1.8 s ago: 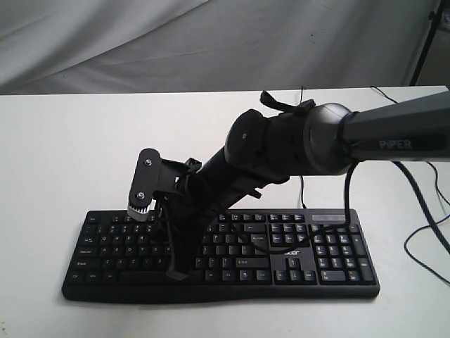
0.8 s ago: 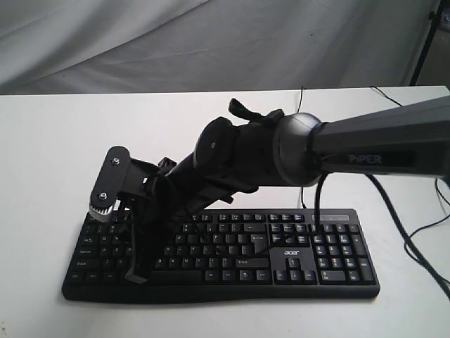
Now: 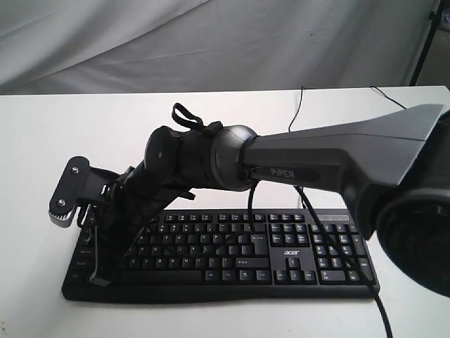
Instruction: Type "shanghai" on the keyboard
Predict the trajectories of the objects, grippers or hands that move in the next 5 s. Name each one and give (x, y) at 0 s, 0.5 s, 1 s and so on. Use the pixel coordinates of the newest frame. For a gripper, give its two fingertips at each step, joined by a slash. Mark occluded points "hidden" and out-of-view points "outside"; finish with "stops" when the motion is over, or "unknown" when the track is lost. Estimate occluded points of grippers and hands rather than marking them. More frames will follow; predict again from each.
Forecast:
robot's right gripper: (94, 246)/(94, 246) (99, 252)/(99, 252) (100, 253)/(100, 253) (95, 241)/(95, 241) (90, 234)/(90, 234) (98, 234)/(98, 234) (151, 220)/(151, 220) (181, 224)/(181, 224) (175, 224)/(175, 224) (183, 233)/(183, 233) (187, 236)/(187, 236)

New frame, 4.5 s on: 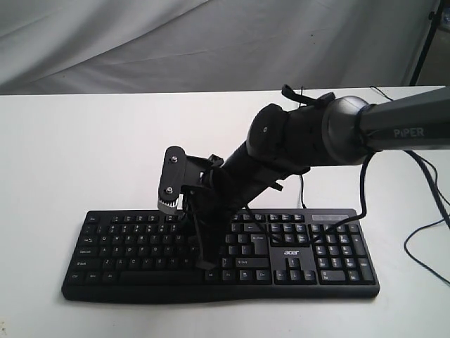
robot's right gripper: (183, 233)/(183, 233) (187, 236)/(187, 236) (186, 239)/(186, 239) (180, 221)/(180, 221) (173, 193)/(173, 193) (163, 87)/(163, 87) outside outside stops

